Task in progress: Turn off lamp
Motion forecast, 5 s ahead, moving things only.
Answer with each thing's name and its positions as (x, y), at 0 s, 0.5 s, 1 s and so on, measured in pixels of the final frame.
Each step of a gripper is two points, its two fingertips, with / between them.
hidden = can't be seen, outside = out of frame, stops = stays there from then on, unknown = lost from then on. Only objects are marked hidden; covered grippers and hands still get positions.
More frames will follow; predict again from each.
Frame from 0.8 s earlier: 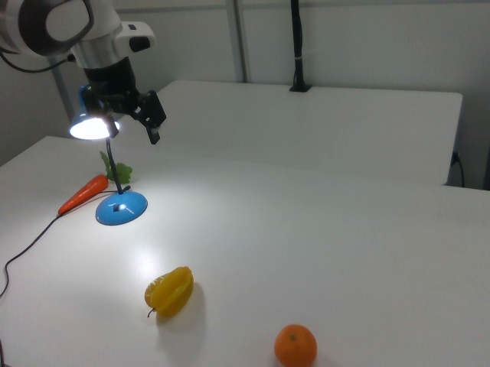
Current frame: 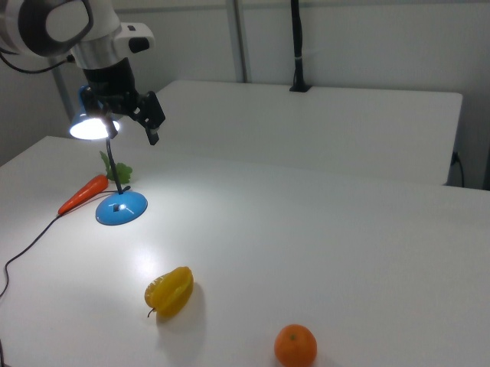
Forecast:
gripper: (154, 142)/(117, 137) (154, 142)/(118, 137) (143, 147)/(132, 145) (134, 146)/(134, 146) (127, 155)/(126, 154) (121, 167)/(120, 167) (121, 173)/(120, 173) (124, 179)/(123, 179) (128, 188)/(127, 188) (121, 197)/(120, 197) (121, 200)/(120, 200)

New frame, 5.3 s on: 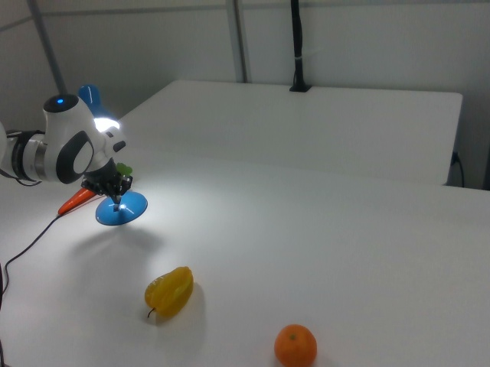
gripper: (120, 201)/(119, 201) (116, 206)/(115, 206) (116, 208)/(115, 208) (117, 208)/(117, 208) (117, 211)/(116, 211) (118, 215)/(117, 215) (115, 217)/(103, 217) (122, 191)/(85, 188) (117, 155)/(81, 146) (131, 139)/(97, 129) (145, 135)/(108, 128)

